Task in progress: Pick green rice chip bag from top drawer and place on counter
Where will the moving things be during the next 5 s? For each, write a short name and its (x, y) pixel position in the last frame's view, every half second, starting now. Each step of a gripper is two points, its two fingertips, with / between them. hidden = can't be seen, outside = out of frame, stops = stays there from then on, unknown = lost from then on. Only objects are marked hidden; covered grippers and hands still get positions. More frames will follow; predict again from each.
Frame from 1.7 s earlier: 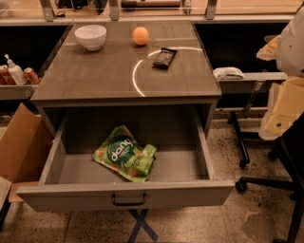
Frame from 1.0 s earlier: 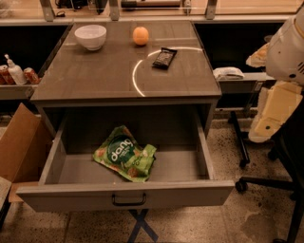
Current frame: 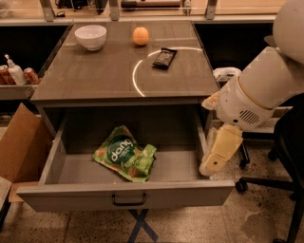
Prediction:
robot gripper: (203, 172)/(202, 104) (174, 163)/(183, 107) (142, 157)/(159, 111) (139, 161)/(155, 117) (129, 167)/(146, 123) (116, 172)/(133, 130) (115, 173)/(132, 133) (118, 173)/(135, 134) (122, 173)/(137, 135) stops

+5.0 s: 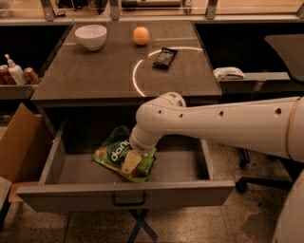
green rice chip bag: (125, 154) (125, 154) (125, 150) (126, 144) (128, 134) (128, 131) (129, 128) (130, 126) (131, 115) (132, 94) (124, 81)
robot gripper: (123, 174)/(136, 137) (125, 173)/(136, 140) (126, 163)/(132, 144) (128, 149)/(131, 143) (132, 138)/(134, 132) (133, 134)/(136, 128) (135, 132)/(138, 125) (136, 131)/(138, 123) (138, 121)/(141, 112) (139, 100)/(142, 92) (132, 86)/(135, 78)

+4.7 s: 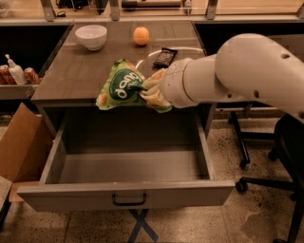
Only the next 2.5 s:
green rice chip bag: (132, 87) (120, 78) (109, 68) (100, 62) (98, 66) (96, 69)
robot gripper: (140, 93)/(143, 85) (128, 82)/(131, 74) (117, 71)/(119, 64) (108, 64)/(110, 58) (107, 77)/(119, 53) (107, 89)/(129, 48)

